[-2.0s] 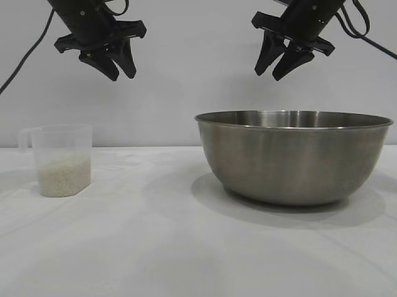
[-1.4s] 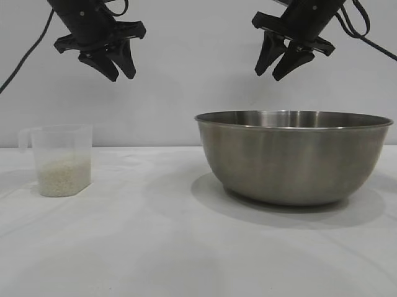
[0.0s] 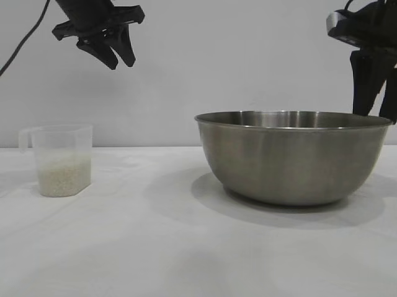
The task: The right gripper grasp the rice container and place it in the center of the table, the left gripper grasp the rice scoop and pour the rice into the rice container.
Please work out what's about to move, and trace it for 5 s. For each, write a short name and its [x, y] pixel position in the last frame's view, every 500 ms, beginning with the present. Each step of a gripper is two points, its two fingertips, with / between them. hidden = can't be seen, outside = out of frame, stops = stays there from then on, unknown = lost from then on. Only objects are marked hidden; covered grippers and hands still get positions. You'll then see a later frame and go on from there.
stainless steel bowl: [293, 156] [269, 161] [246, 165] stops
left gripper: [114, 68]/[131, 65] [114, 68]/[131, 65] [114, 68]/[131, 65] [114, 68]/[131, 65] [114, 68]/[131, 65] [114, 64]/[131, 61] [110, 43]/[127, 41] [36, 24]/[58, 27] [2, 79]/[4, 44] [2, 105]/[7, 117] [11, 150]/[15, 162]
right gripper: [359, 116]/[386, 123] [334, 133]/[347, 134] [301, 129]/[318, 132] [292, 93]/[335, 106] outside outside outside outside outside outside outside

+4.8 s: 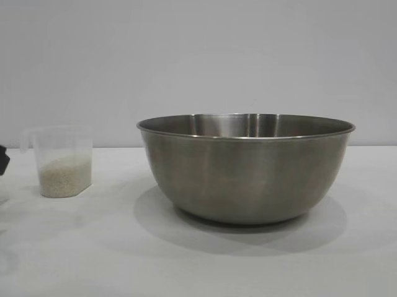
clear plastic measuring cup: [61, 160] [62, 160] [64, 160] [94, 134] [150, 84] [197, 52] [205, 51] [142, 40] [66, 82] [42, 144] [46, 165]
left gripper: [3, 150]/[6, 164] [23, 149]/[30, 160] [43, 149]/[54, 156] [91, 114]/[101, 117] [168, 58]/[174, 54] [236, 23]/[241, 14] [249, 22]/[254, 12] [171, 16]/[177, 14] [65, 60]/[73, 65] [26, 121]/[36, 127] [16, 147]/[27, 154]

